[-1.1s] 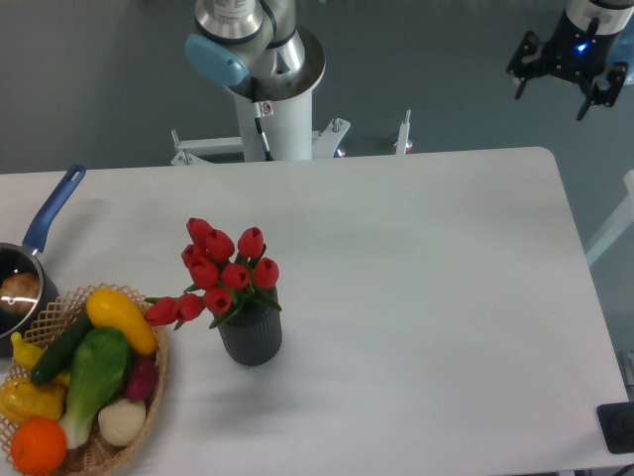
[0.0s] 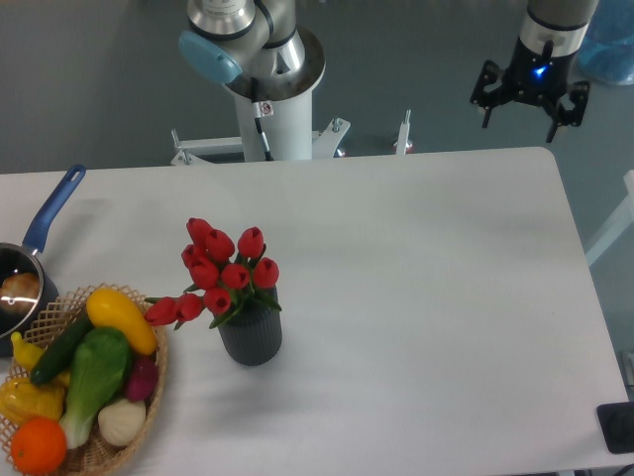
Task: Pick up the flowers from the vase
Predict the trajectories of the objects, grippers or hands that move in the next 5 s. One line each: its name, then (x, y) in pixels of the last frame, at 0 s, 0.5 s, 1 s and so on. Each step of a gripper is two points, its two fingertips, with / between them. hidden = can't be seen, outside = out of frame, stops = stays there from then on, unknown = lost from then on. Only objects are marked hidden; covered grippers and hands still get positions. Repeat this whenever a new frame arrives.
red tulip bouquet: (225, 277) (225, 277) (225, 277) (225, 277) (225, 277) (225, 277) (221, 280) (220, 282) (230, 267) (239, 234) (247, 198)
gripper: (545, 137)/(486, 125) (502, 161)/(442, 143) (370, 203)/(319, 170) (303, 236)/(257, 192) (291, 270)/(251, 225) (282, 295)/(243, 249) (251, 304)/(217, 257) (233, 285)/(233, 285) (246, 272)/(246, 272) (245, 234)/(245, 234) (249, 205)/(249, 205)

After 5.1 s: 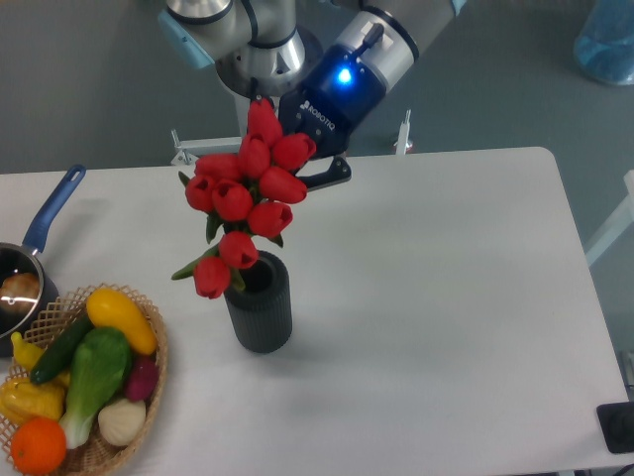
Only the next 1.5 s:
red tulip bouquet: (248, 194) (326, 179) (424, 215) (470, 227)
gripper: (249, 202)/(249, 202) (300, 184)/(300, 184) (417, 213)/(417, 213) (474, 212)/(474, 212)

